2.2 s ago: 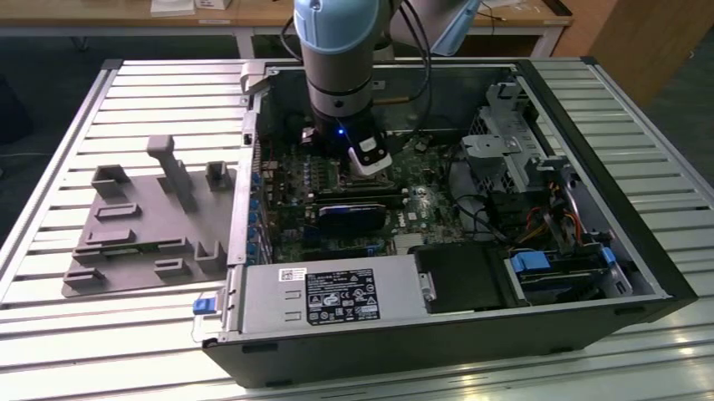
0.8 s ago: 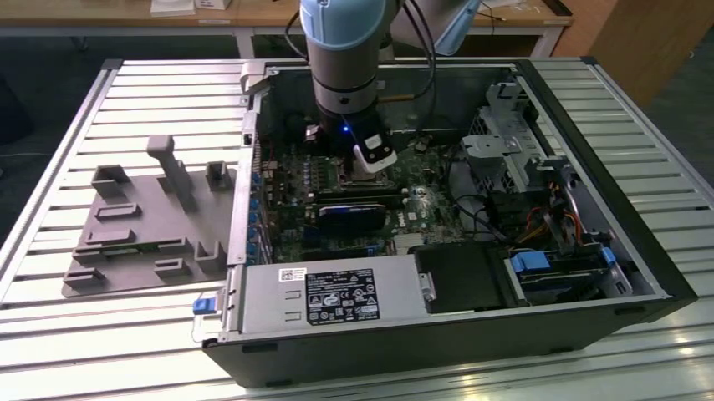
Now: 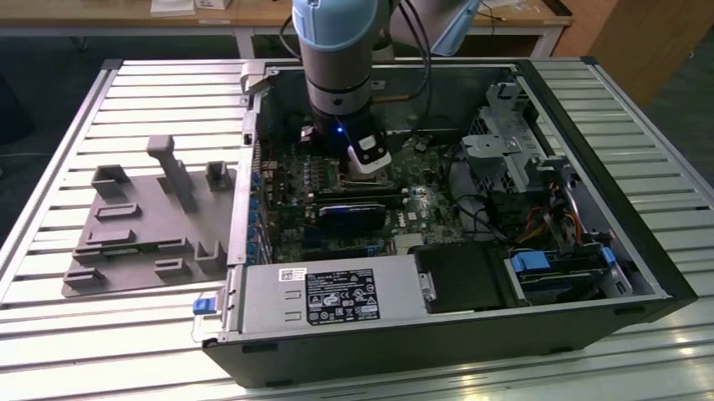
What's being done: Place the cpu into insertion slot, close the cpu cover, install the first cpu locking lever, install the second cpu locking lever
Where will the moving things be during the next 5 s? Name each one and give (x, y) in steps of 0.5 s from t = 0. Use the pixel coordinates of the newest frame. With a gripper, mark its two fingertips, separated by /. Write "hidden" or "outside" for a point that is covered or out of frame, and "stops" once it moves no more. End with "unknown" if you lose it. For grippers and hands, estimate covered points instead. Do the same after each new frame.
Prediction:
gripper: (345, 170)/(345, 170) (345, 171)/(345, 171) (345, 171)/(345, 171) (346, 171)/(346, 171) (347, 170)/(347, 170) (347, 170)/(347, 170) (348, 176)/(348, 176) (354, 176)/(354, 176) (361, 175)/(361, 175) stops

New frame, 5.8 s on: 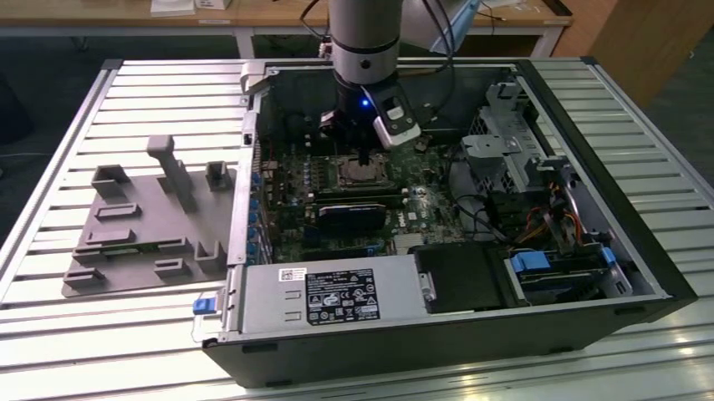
gripper: (364, 165)/(364, 165) (365, 165)/(365, 165) (366, 162)/(366, 162) (366, 161)/(366, 161) (366, 161)/(366, 161) (366, 161)/(366, 161) (362, 161)/(362, 161) (352, 161)/(352, 161) (341, 162)/(341, 162) (334, 162)/(334, 162) (330, 159)/(330, 159)

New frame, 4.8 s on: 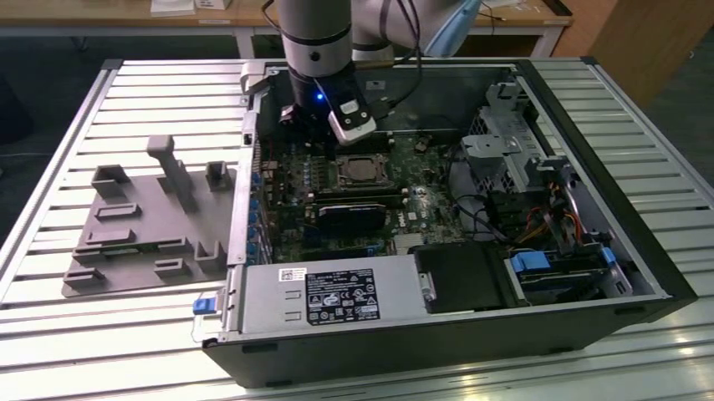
metal cpu locking lever: hidden hidden (334, 146) (334, 146) (334, 146) (341, 148) (350, 150) stops
gripper: (332, 160)/(331, 160) (329, 154)/(329, 154) (327, 147)/(327, 147) (326, 140)/(326, 140) (326, 139)/(326, 139) (336, 139)/(336, 139) (347, 139)/(347, 139) (351, 139)/(351, 139) (354, 140)/(354, 140) stops

